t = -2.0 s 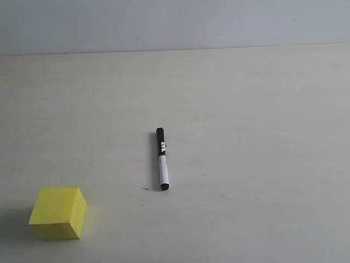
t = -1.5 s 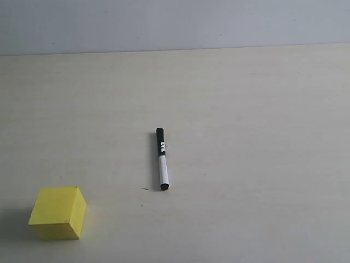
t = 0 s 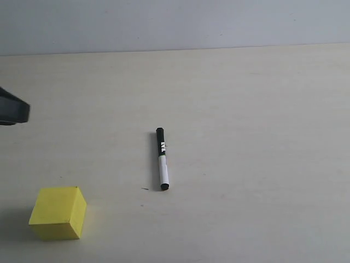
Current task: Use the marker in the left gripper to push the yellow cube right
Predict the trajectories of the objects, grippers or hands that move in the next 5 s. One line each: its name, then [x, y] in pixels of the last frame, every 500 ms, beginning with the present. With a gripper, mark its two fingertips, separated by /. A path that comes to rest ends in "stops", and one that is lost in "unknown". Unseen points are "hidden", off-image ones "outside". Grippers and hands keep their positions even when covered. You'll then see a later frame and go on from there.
robot's left gripper: [14, 118]/[27, 116] [102, 108]/[115, 110] [129, 129]/[142, 132] [141, 131]/[176, 130] [154, 147]/[186, 148] [147, 155]/[180, 156] [148, 159]/[181, 159] [150, 161]/[183, 162] [155, 159]/[188, 158] [155, 161]/[188, 160] [156, 157]/[189, 158]

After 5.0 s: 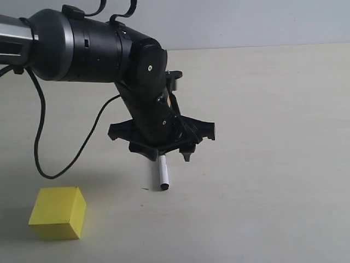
black and white marker: [162, 159] [162, 159] [162, 159] [162, 159] [162, 159] [162, 159] [162, 159] [164, 157] [184, 82] [128, 88] [10, 140]
robot's left gripper: [156, 157]/[189, 158] [148, 140]/[182, 140] [148, 167]/[181, 165] [151, 170]/[183, 168] [147, 174]/[179, 172] [149, 174]/[181, 173] [150, 177]/[182, 176] [161, 173]/[172, 174] [157, 91]/[165, 100] [102, 90]/[108, 101] outside

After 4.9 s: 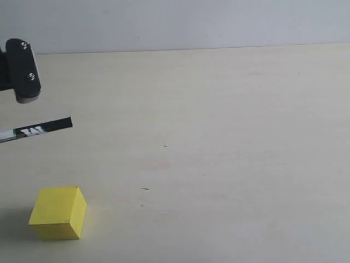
black and white marker: [10, 135] [13, 158] [0, 167] [0, 193] [0, 213] [0, 220] [0, 215] [2, 210] [16, 207] [0, 210] [45, 201]
yellow cube: [58, 213] [58, 213] [58, 213] [58, 213] [58, 213] [58, 213] [66, 212] [75, 212] [93, 210] [106, 210] [123, 210]
robot's left gripper: outside outside outside outside outside outside outside outside outside outside [27, 192]/[21, 206]

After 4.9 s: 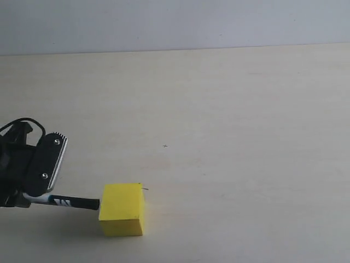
black and white marker: [46, 199] [38, 205] [32, 209] [36, 214] [49, 216] [61, 210] [90, 218] [84, 223] [80, 223] [82, 216] [83, 210]
yellow cube: [122, 210] [127, 210] [129, 210] [129, 210] [129, 210] [153, 210] [161, 207] [162, 207] [163, 206] [164, 204] [166, 202]
robot's left gripper: [26, 193]/[20, 207] [8, 206]/[3, 219] [13, 203]/[8, 216] [14, 206]/[9, 219] [30, 215]/[26, 227] [43, 212]/[39, 224] [71, 219]/[68, 232] [62, 217]/[60, 230] [64, 222]/[61, 236] [74, 198]/[72, 211] [57, 202]/[51, 214]

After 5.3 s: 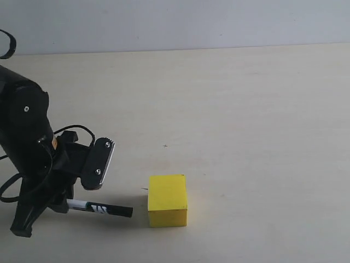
black and white marker: [84, 205] [101, 205] [109, 201] [113, 201] [131, 189] [136, 185] [136, 183] [131, 188] [135, 192] [147, 191] [161, 193]
yellow cube: [167, 201] [167, 201] [194, 200] [194, 200] [213, 198] [214, 198] [219, 196] [219, 196] [219, 196] [224, 196] [242, 197]
robot's left gripper: [67, 201]/[61, 213] [85, 204]/[80, 216] [93, 202]/[90, 214] [96, 202]/[94, 214] [97, 191]/[94, 203] [126, 187]/[124, 200] [115, 183]/[112, 195] [113, 185]/[111, 197] [116, 190]/[114, 202] [122, 186]/[120, 198] [144, 186]/[142, 197]

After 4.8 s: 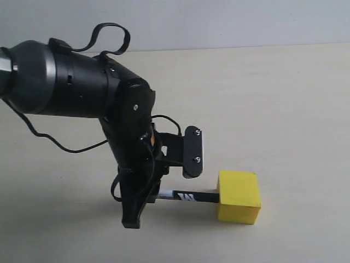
black and white marker: [171, 195] [147, 191] [203, 199] [200, 193] [193, 191] [196, 189] [217, 186] [207, 188] [208, 185] [243, 180] [200, 153]
yellow cube: [238, 197] [246, 198] [270, 200] [277, 197] [281, 196] [281, 196] [291, 198] [300, 199] [302, 199] [306, 198] [307, 198]
robot's left gripper: [150, 190]/[148, 202] [128, 187]/[125, 198] [183, 193]/[181, 205] [184, 188]/[183, 199] [166, 189]/[165, 200] [169, 178]/[167, 189] [212, 183]/[210, 195] [174, 183]/[174, 195] [177, 188]/[178, 200] [218, 176]/[218, 188] [176, 156]/[179, 166]

